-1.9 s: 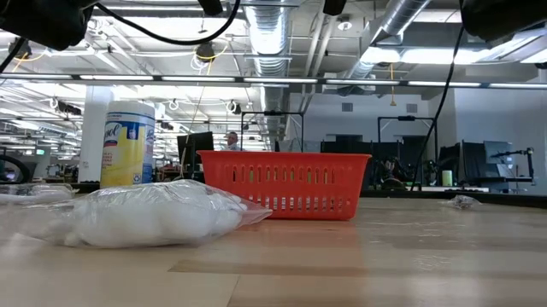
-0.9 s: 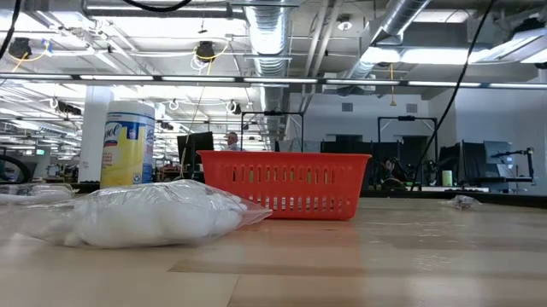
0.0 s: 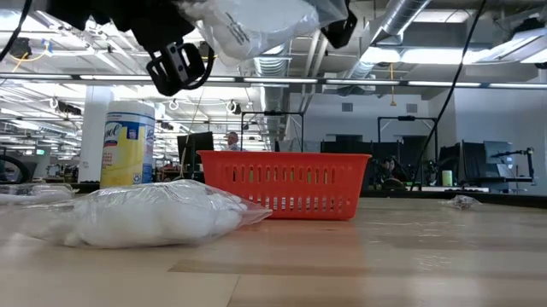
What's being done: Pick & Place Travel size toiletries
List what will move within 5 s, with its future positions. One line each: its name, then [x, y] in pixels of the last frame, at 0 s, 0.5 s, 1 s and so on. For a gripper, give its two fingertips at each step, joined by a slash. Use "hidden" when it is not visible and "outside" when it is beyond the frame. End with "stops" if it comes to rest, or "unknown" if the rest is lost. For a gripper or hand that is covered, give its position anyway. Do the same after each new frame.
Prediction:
white packet in clear bag: [261, 19] [257, 17] [266, 37] [277, 62] [289, 87] [303, 100] [294, 41] [302, 50] [300, 75] [295, 98] [289, 127]
robot's left gripper: [211, 3]/outside [210, 1]/outside [213, 6]/outside [189, 49]/outside [253, 93]/[250, 63] [256, 65]/[261, 44] outside outside [238, 3]/outside [237, 8]/outside [236, 11]/outside
robot's right gripper: outside/[275, 5] outside/[279, 10] outside outside [292, 72]/[292, 72] [310, 95]/[310, 95] [307, 36]/[307, 36] [306, 28]/[306, 28] [273, 55]/[273, 55] [293, 79]/[293, 79] [290, 110]/[290, 110]

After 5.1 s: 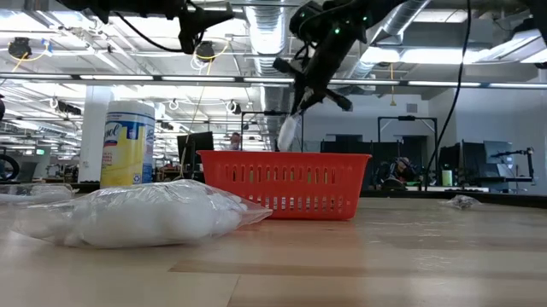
white packet in clear bag: [288, 133] [292, 153] [290, 162] [289, 169] hidden hidden hidden hidden hidden hidden hidden
robot's left gripper: [235, 13]/outside [228, 23]/outside [227, 30]/[227, 7] [226, 31]/[227, 8] [226, 33]/[227, 10] [226, 33]/[227, 11] [226, 35]/[226, 12] [225, 38]/[226, 15] [225, 32]/[223, 8] [224, 25]/outside [228, 41]/[230, 16]
robot's right gripper: [289, 117]/[289, 117] [293, 139]/[293, 139] [298, 140]/[298, 140] [295, 154]/[295, 154] [299, 155]/[299, 155] [298, 155]/[298, 155] [294, 154]/[302, 156] [282, 136]/[294, 142] [257, 92]/[266, 100] [249, 84]/[258, 92] [277, 80]/[282, 88]

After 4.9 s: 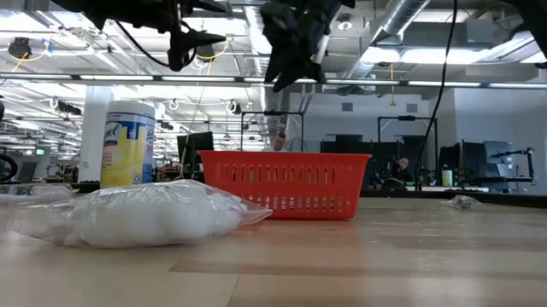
robot's left gripper: [227, 36]/[227, 10] [234, 52]/[240, 26] [238, 59]/[247, 29] [239, 55]/[248, 25] [242, 53]/[251, 24] [245, 56]/[253, 30] [247, 51]/[252, 23] [246, 36]/[246, 4] stops
robot's right gripper: [267, 84]/[274, 92] [293, 36]/[295, 45] outside/[314, 9] [347, 29]/[348, 42] [401, 105]/[406, 114] [436, 137]/[447, 144] [460, 144]/[477, 148] [465, 160]/[482, 161] [475, 182]/[494, 181] [443, 190]/[479, 189] [433, 199]/[470, 197]

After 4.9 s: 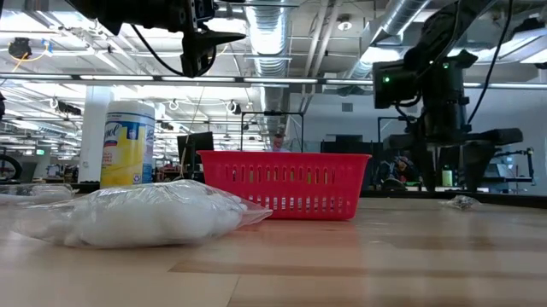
small clear plastic packet: [462, 202] [462, 202] [462, 202] [460, 202] [454, 202] [451, 202] [450, 202] [448, 202] [443, 202] stops
robot's left gripper: [246, 34]/[245, 1] [245, 32]/outside [245, 31]/outside [244, 27]/outside stops
robot's right gripper: [433, 196]/[469, 195] [429, 200]/[464, 199] [431, 201]/[467, 200] [437, 212]/[475, 212] [442, 213]/[461, 213] [443, 213]/[458, 213] [445, 213]/[456, 213] [446, 214]/[456, 214] [437, 208]/[446, 209] [432, 203]/[442, 204] [433, 198]/[434, 198]

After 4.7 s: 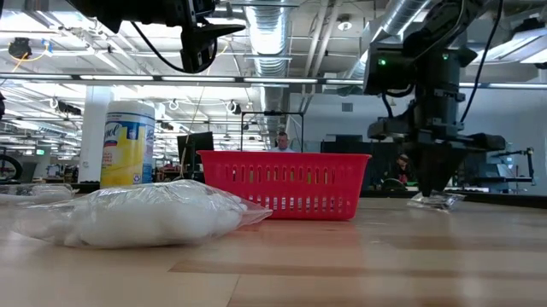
small clear plastic packet: [437, 201] [440, 202] [443, 203] [444, 203] [444, 204] [443, 202] [441, 198] [430, 182] [382, 119] [309, 94] [272, 100]
robot's left gripper: [245, 25]/outside [245, 25]/outside [245, 25]/outside [246, 25]/outside [246, 25]/outside [246, 25]/outside [246, 25]/outside [246, 26]/outside [246, 31]/outside [224, 52]/[226, 26] [209, 44]/[210, 17]
robot's right gripper: [427, 197]/[434, 198] [435, 198]/[440, 198] [420, 187]/[449, 191] [435, 194]/[469, 197] [429, 203]/[461, 205] [436, 217]/[463, 216] [439, 216]/[444, 216] [437, 199]/[443, 200] [374, 124]/[379, 127] [300, 76]/[304, 80] [280, 102]/[281, 106]

